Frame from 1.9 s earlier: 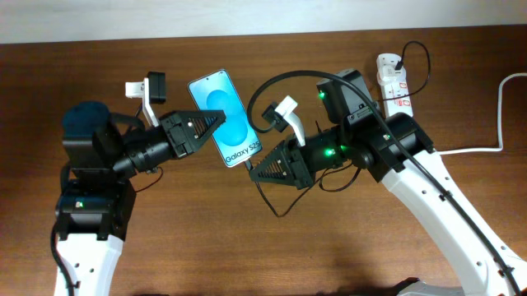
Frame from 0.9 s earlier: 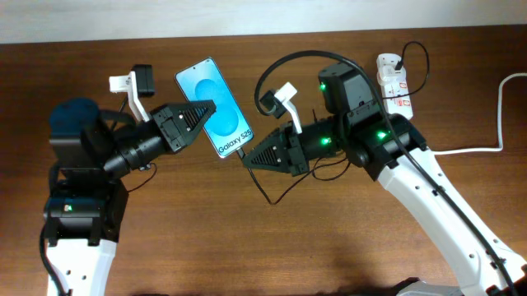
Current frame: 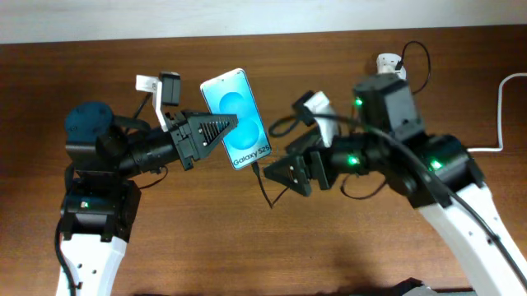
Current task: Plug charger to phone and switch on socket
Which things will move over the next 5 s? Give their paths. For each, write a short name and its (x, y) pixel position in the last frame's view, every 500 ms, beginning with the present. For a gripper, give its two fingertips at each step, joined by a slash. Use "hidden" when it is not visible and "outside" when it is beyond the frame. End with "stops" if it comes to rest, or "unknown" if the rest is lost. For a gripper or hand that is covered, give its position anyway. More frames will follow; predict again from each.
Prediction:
blue Galaxy phone: (236, 118) (226, 104) (226, 105) (220, 102) (212, 97) (215, 103) (213, 102) (219, 116) (236, 137) (248, 137) (250, 142)
black charger cable: (339, 148) (339, 143) (339, 144) (341, 144) (344, 143) (344, 145) (344, 146) (349, 155) (356, 167) (361, 165) (366, 169)
robot's left gripper: (234, 117)/(235, 118) (224, 103)/(225, 103) (224, 104)/(225, 105) (215, 98)/(216, 97) (212, 96)/(212, 96) (209, 99)/(210, 99) (212, 102)/(212, 102) (212, 94)/(212, 93) (234, 131)/(235, 131) (240, 133)/(240, 133) (250, 142)/(251, 141)
robot's right gripper: (267, 172)/(286, 151) (276, 178)/(308, 152) (267, 177)/(301, 150) (251, 174)/(276, 149) (246, 152)/(252, 146) (244, 149)/(245, 148) (235, 167)/(256, 145) (275, 175)/(306, 145) (340, 186)/(384, 159) (314, 166)/(361, 151) (305, 163)/(352, 150)

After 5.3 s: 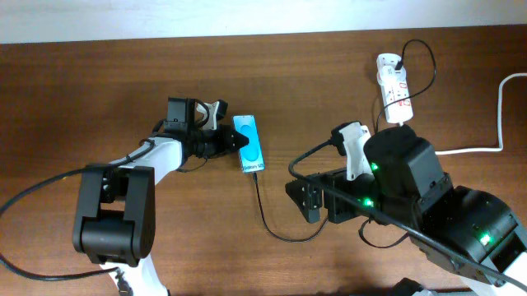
blue Galaxy phone: (249, 143) (251, 152) (244, 152) (242, 155) (245, 150) stops
robot's left gripper: (247, 141)/(249, 141) (249, 150)/(252, 149) (240, 152)/(246, 148) (234, 158)/(242, 151) (234, 152)/(247, 144) (231, 152)/(249, 140) (211, 175)/(236, 161) (95, 227)/(149, 210) (73, 281)/(130, 259) outside/(124, 279) outside/(122, 284)
robot's right gripper: (288, 188)/(328, 178) (289, 191)/(329, 182) (290, 189)/(331, 181) (292, 188)/(333, 180) (289, 184)/(330, 178) (289, 183)/(331, 177) (295, 176)/(339, 171) (323, 167)/(370, 164) (416, 199)/(468, 217) (433, 169)/(484, 194) (516, 122)/outside

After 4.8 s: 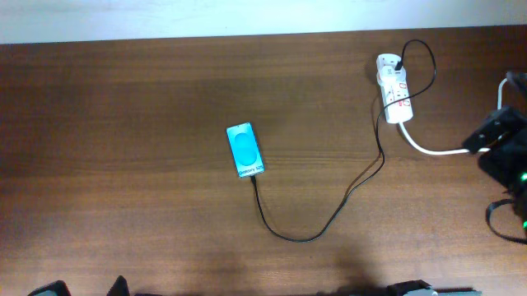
robot's right gripper: (484, 121)/outside (502, 112)/(520, 136) (494, 76)/(494, 76) (430, 71)/(430, 71) (408, 77)/(409, 77) (406, 80)/(406, 80) (406, 81)/(406, 81) (405, 84)/(405, 84) (400, 84)/(400, 85) (417, 90)/(417, 90) (408, 77)/(408, 77)

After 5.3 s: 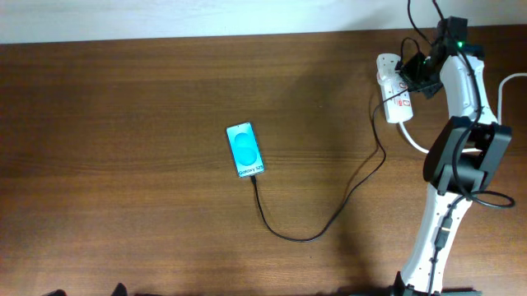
robot's right gripper: (407, 81)/(407, 81) (405, 81)/(405, 81) (403, 84)/(403, 85) (408, 82)/(408, 82) (405, 81)/(405, 81) (403, 82)/(403, 82) (394, 86)/(394, 87) (385, 95)/(388, 98) (462, 71)/(468, 77) (496, 82)/(505, 89) (477, 178)/(491, 184)

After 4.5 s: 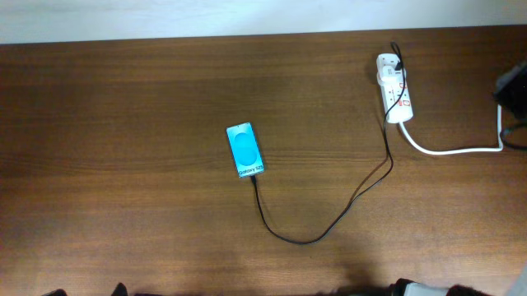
robot's left gripper: outside/(123, 287) outside/(123, 287) outside/(123, 287) outside/(123, 287) outside/(123, 287) outside/(123, 287) outside/(123, 287) outside/(123, 287) (68, 275)/(119, 251) (105, 201)/(154, 191) (130, 185)/(176, 183)
robot's right gripper: (496, 82)/(505, 89) (477, 178)/(491, 184) (446, 220)/(514, 225) outside (397, 175)/(443, 168) (405, 165)/(445, 172) (391, 175)/(434, 180) stops

